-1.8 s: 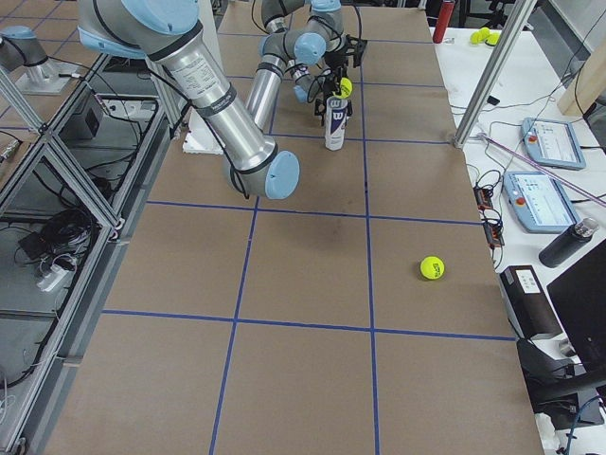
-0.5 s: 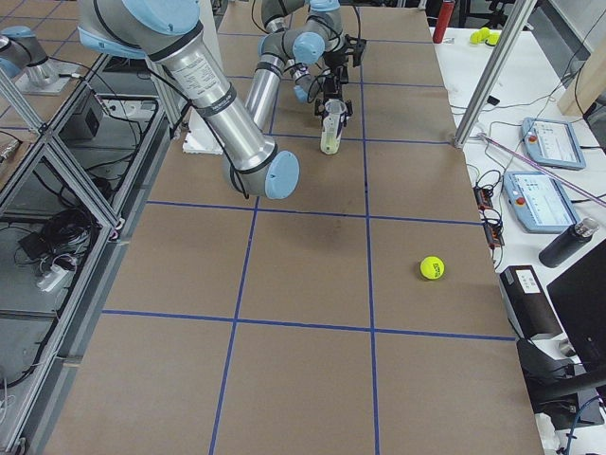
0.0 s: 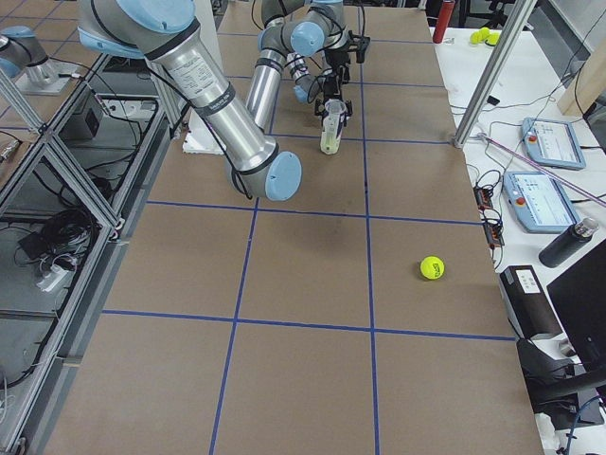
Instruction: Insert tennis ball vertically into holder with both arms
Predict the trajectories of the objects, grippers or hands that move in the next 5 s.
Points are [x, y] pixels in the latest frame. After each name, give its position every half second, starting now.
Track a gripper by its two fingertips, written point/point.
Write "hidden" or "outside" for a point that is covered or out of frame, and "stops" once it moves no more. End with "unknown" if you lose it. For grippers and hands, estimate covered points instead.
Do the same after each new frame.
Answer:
robot's right gripper: [346, 82]/[339, 99] [349, 87]/[343, 104] [358, 113]/[356, 130] [385, 152]/[388, 172] [404, 176]/[408, 197] [404, 180]/[409, 202] [402, 189]/[407, 210] [400, 222]/[407, 246] [410, 245]/[417, 270] [428, 247]/[433, 272] [440, 246]/[443, 271]

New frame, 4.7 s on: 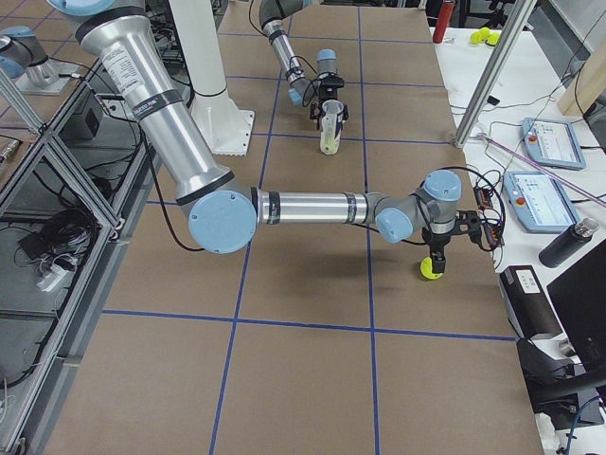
yellow tennis ball: [432, 267] [432, 267] [432, 267] [431, 258] [431, 241] [430, 223] [417, 194] [392, 153] [369, 114] [357, 106] [345, 99]
robot's right gripper: [432, 246]/[436, 271] [440, 248]/[442, 273] [433, 250]/[435, 274] [429, 259]/[431, 282] [435, 254]/[437, 272] [432, 224]/[433, 242] [419, 181]/[418, 199] [394, 139]/[391, 156] [367, 107]/[362, 123] [340, 83]/[334, 97] [331, 87]/[325, 100]

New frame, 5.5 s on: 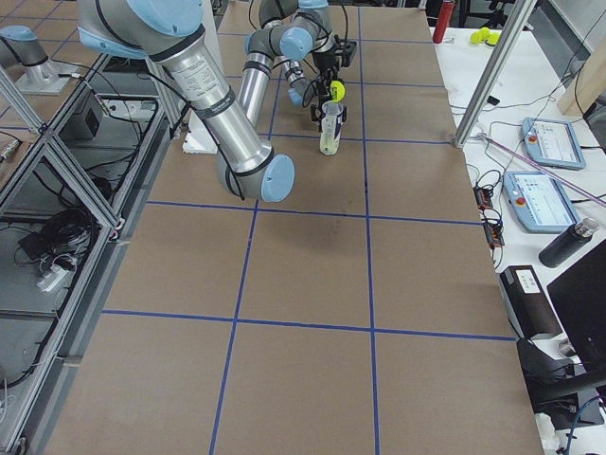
yellow tennis ball: [334, 91] [334, 100] [333, 109] [331, 121] [329, 132] stops
robot's left gripper: [338, 133]/[321, 133] [338, 133]/[321, 133] [338, 133]/[321, 133] [339, 132]/[320, 132] [340, 131]/[318, 131] [340, 130]/[319, 129] [342, 125]/[321, 123] [344, 116]/[324, 114] [356, 105]/[336, 103] [379, 91]/[361, 91] [402, 66]/[388, 68]
robot's right gripper: [335, 88]/[329, 100] [336, 88]/[330, 100] [337, 85]/[329, 101] [337, 83]/[329, 100] [336, 82]/[328, 99] [338, 80]/[330, 98] [339, 81]/[331, 99] [340, 82]/[332, 100] [347, 86]/[339, 104] [362, 104]/[356, 122] [385, 139]/[382, 157]

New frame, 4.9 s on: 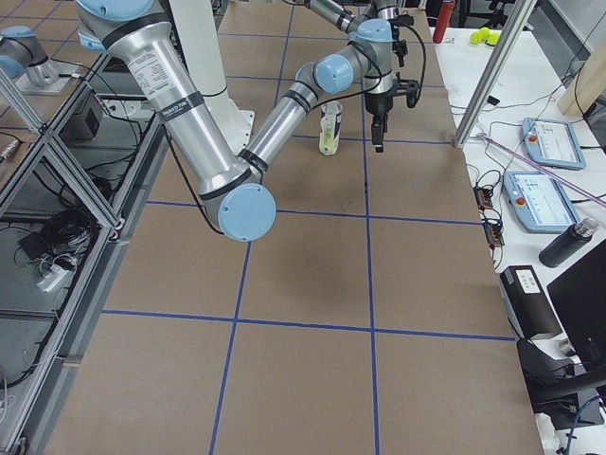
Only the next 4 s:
robot's left gripper: [400, 70]/[384, 72] [415, 35]/[405, 38] [413, 7]/[404, 12] outside outside outside outside stops
robot's right gripper: [382, 132]/[379, 151] [396, 183]/[399, 205] [383, 237]/[388, 264] [372, 254]/[376, 284] [363, 261]/[365, 291] [356, 267]/[357, 297] stops

